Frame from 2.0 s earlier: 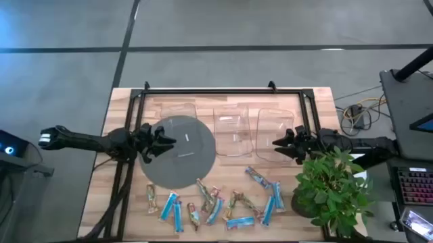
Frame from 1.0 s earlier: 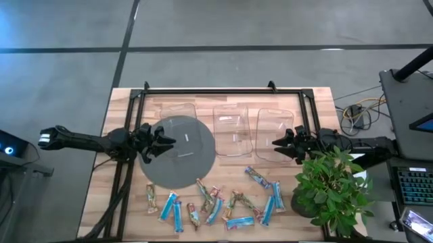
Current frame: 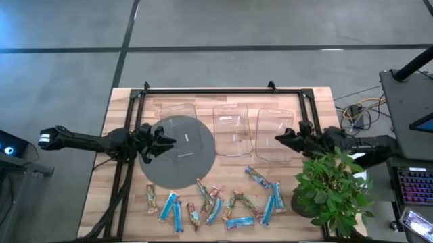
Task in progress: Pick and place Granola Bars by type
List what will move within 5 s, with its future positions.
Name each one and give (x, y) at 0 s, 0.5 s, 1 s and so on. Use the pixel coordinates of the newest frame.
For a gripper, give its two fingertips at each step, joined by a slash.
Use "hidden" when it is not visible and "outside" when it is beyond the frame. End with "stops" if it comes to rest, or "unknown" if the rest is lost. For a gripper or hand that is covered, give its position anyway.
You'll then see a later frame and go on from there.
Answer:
blue granola bar: (278, 196) (278, 196) (278, 196) (278, 196) (278, 196) (278, 196) (278, 196) (271, 185) (258, 166) (242, 143) hidden
robot's right gripper: (280, 141)/(275, 138) (268, 126)/(268, 123) (263, 148)/(268, 144) (284, 172)/(289, 166) (282, 192)/(288, 187) (276, 194)/(283, 189) (275, 194)/(282, 189) (281, 191)/(282, 191) (265, 183)/(266, 182) (238, 135)/(239, 134) (243, 151)/(246, 143)

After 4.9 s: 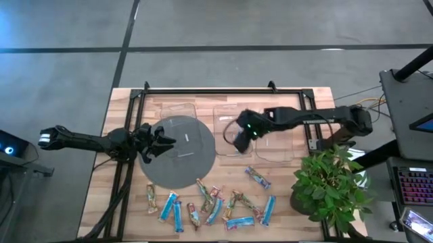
blue granola bar: (258, 178) (258, 178) (258, 178) (258, 178) (258, 178) (258, 176) (259, 176) (257, 175) (261, 160) (268, 137) (271, 128)
robot's right gripper: (236, 143)/(241, 137) (265, 183)/(266, 173) (266, 182)/(270, 174) (261, 189)/(266, 182) (265, 187)/(272, 183) (261, 183)/(268, 178) (261, 181)/(266, 177) (264, 180)/(264, 179) (269, 143)/(271, 143) (265, 148)/(271, 145) (273, 197)/(271, 189)

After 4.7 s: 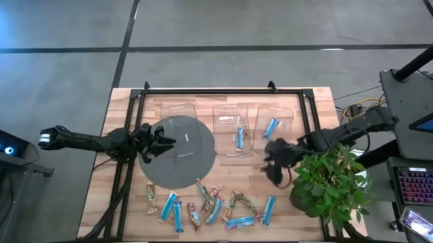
robot's left gripper: (175, 143)/(173, 146) (175, 143)/(173, 146) (175, 142)/(174, 146) (175, 143)/(173, 146) (175, 139)/(174, 142) (166, 115)/(164, 113) (156, 98)/(153, 99) (160, 149)/(164, 150) (150, 190)/(155, 190) (147, 199)/(153, 199) (150, 200)/(157, 200)
robot's right gripper: (261, 171)/(263, 163) (274, 204)/(270, 195) (271, 194)/(267, 186) (255, 152)/(259, 145) (243, 125)/(245, 119) (252, 127)/(255, 121) (252, 127)/(254, 120) (251, 118)/(255, 111) (249, 116)/(253, 110) stops

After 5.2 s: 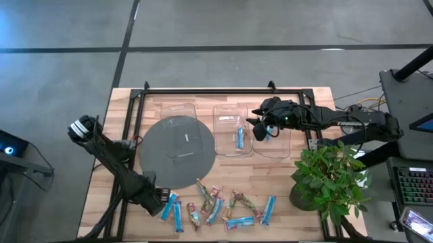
robot's left gripper: (149, 201)/(156, 201) (143, 201)/(150, 201) (143, 200)/(153, 201) (150, 200)/(159, 200) (160, 197)/(161, 197) (176, 142)/(176, 141) (179, 124)/(183, 124) (185, 139)/(189, 141) (179, 124)/(183, 126) (183, 120)/(186, 124) (186, 125)/(189, 129)

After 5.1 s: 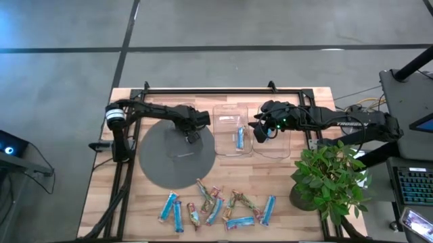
green-brown granola bar: (181, 126) (189, 124) (225, 116) (231, 121) (230, 124) stops
blue granola bar: (168, 206) (168, 206) (168, 206) (168, 206) (168, 206) (168, 206) (168, 206) (168, 206) (169, 206) (172, 198) (196, 153)
robot's left gripper: (186, 126)/(189, 130) (188, 125)/(188, 126) (229, 112)/(230, 112) (235, 117)/(237, 117) (226, 130)/(229, 132) (184, 171)/(187, 176) (164, 204)/(169, 206) (163, 214)/(168, 216) (164, 214)/(170, 216) (173, 210)/(174, 210) (193, 150)/(194, 151)

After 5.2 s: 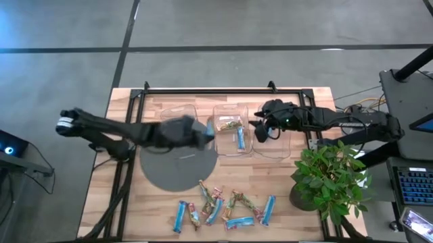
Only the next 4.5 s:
blue granola bar: (210, 132) (231, 128) (235, 142) stops
robot's left gripper: (212, 134)/(213, 135) (231, 130)/(233, 130) (222, 129)/(227, 131) (198, 165)/(202, 171) (189, 171)/(194, 176) (190, 169)/(194, 174) (186, 173)/(191, 178) (187, 175)/(191, 181) (186, 178)/(190, 183) (188, 179)/(192, 184)
robot's right gripper: (249, 121)/(254, 115) (253, 119)/(257, 113) (253, 120)/(258, 114) (251, 132)/(254, 125) (256, 157)/(257, 150) (267, 182)/(263, 175) (272, 197)/(267, 190) (272, 202)/(265, 196) (272, 207)/(266, 200) (273, 205)/(268, 200)

